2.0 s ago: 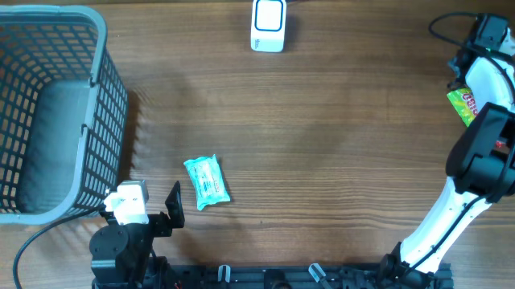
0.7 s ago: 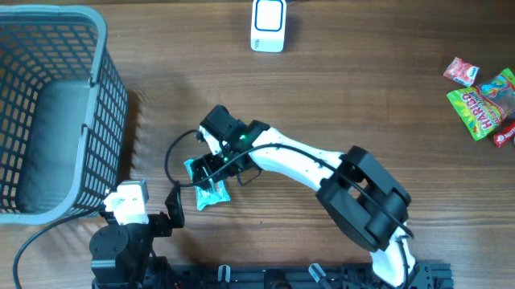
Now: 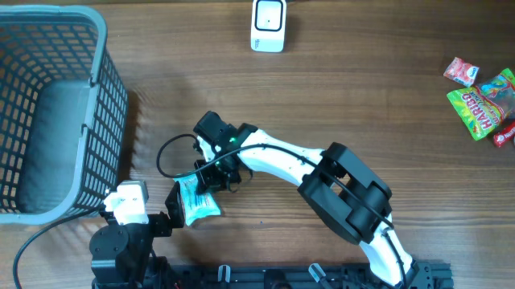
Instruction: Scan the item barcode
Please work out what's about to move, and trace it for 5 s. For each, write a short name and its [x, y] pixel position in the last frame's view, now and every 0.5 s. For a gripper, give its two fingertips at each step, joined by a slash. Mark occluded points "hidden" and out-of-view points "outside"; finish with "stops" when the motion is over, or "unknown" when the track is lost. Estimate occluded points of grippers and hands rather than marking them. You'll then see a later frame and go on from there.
teal wipes packet: [197, 199] [261, 170] [263, 150] [266, 129] [254, 118] [257, 55] [253, 50] [262, 52] [332, 79] [401, 107] [456, 128]
robot's left gripper: [131, 187]/[175, 185] [132, 190]/[176, 188] [134, 196]/[177, 194] stops
robot's right gripper: [201, 192]/[203, 192] [266, 169]/[267, 170] [245, 140]/[246, 141] [271, 131]/[271, 131] [261, 117]/[262, 118] [268, 50]/[269, 51] [258, 29]/[258, 30] [272, 52]/[273, 53] [443, 94]/[444, 95] [453, 59]/[476, 94] [430, 166]/[472, 197]

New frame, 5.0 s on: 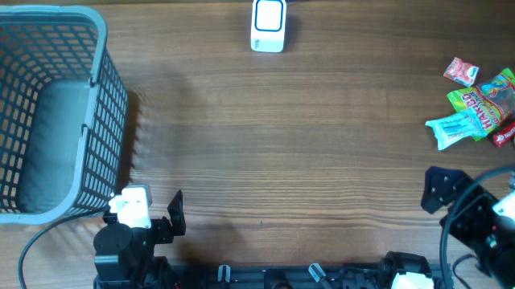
robot's left gripper: [134, 196]/[177, 194] [135, 196]/[177, 194] [135, 196]/[178, 194] [135, 196]/[178, 194] [135, 196]/[178, 194] [135, 196]/[178, 194] [136, 199]/[178, 196] [131, 153]/[175, 153] [135, 154]/[179, 156] stops
robot's right gripper: [430, 166]/[472, 197] [424, 151]/[477, 153] [387, 142]/[442, 134] [373, 148]/[419, 145] stops

